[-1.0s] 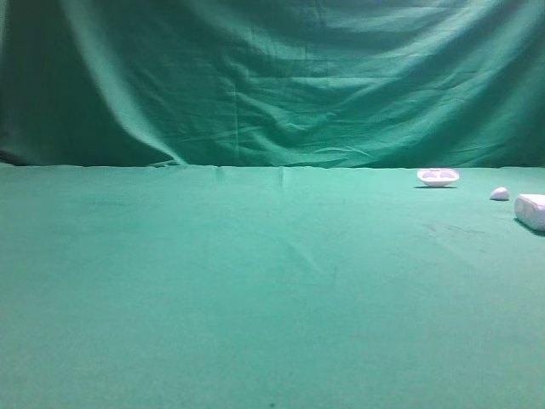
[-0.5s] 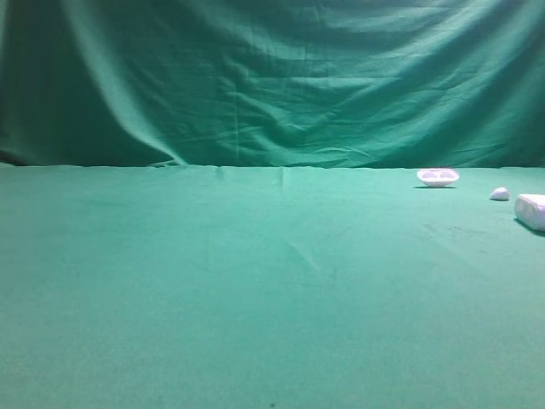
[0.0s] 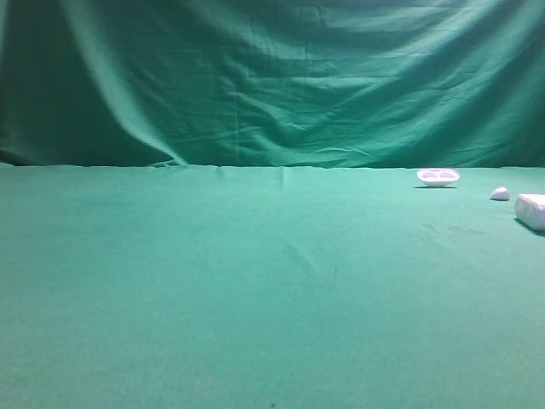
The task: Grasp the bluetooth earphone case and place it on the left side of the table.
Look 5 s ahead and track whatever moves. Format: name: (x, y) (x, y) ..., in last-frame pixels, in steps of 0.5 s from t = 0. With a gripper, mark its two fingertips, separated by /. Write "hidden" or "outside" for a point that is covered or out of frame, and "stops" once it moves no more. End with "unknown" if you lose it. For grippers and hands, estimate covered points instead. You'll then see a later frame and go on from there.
white earphone case: (533, 211) (533, 211) (533, 211) (533, 211) (533, 211) (533, 211) (533, 211) (485, 172) (376, 84) (161, 80) (26, 156)
black robot gripper: outside outside outside outside outside (505, 172)/(543, 172) (483, 212)/(543, 212) (450, 184)/(500, 184) (348, 91)/(398, 88) (133, 87)/(190, 87) (1, 166)/(57, 166)

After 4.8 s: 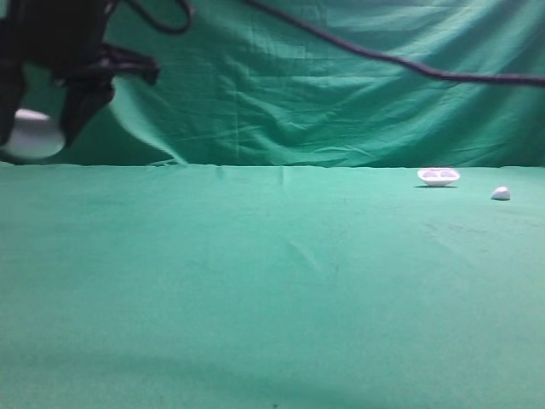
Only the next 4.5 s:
white earphone case: (34, 135) (14, 188) (13, 204) stops
black robot gripper: (2, 145)/(66, 144) (0, 197)/(42, 198) (0, 179)/(70, 181) outside outside outside outside outside outside outside

